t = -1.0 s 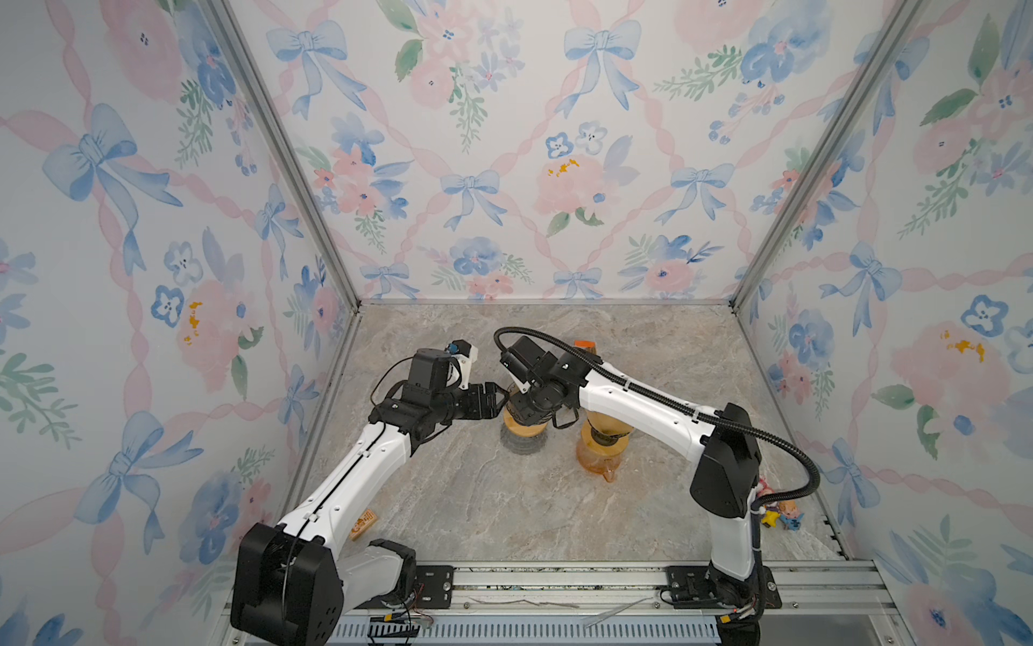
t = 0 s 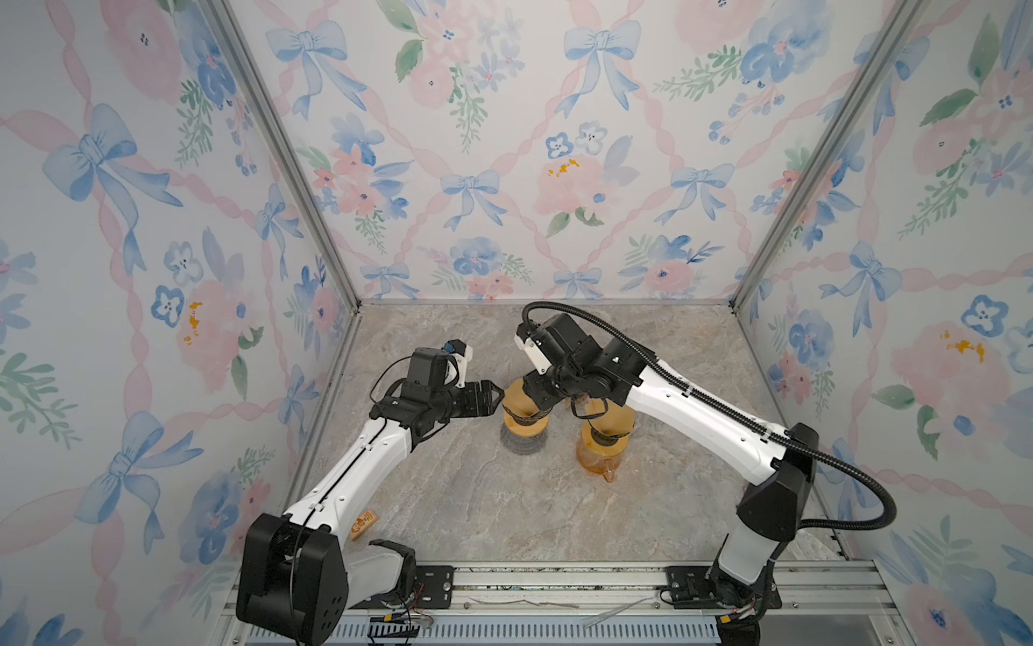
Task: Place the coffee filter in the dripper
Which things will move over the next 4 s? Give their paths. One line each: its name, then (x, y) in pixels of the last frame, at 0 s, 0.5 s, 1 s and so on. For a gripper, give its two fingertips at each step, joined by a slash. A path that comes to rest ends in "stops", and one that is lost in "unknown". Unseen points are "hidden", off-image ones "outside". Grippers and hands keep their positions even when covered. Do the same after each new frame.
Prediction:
robot's left gripper: (474, 396)/(503, 394) (474, 393)/(504, 393) (457, 374)/(495, 376) (416, 392)/(459, 389) (394, 401)/(436, 398) (397, 392)/(438, 390) stops
robot's right gripper: (525, 389)/(540, 380) (546, 379)/(578, 366) (606, 364)/(647, 358) (656, 373)/(701, 374) (666, 380)/(709, 382) (664, 378)/(708, 379) (666, 384)/(708, 386) stops

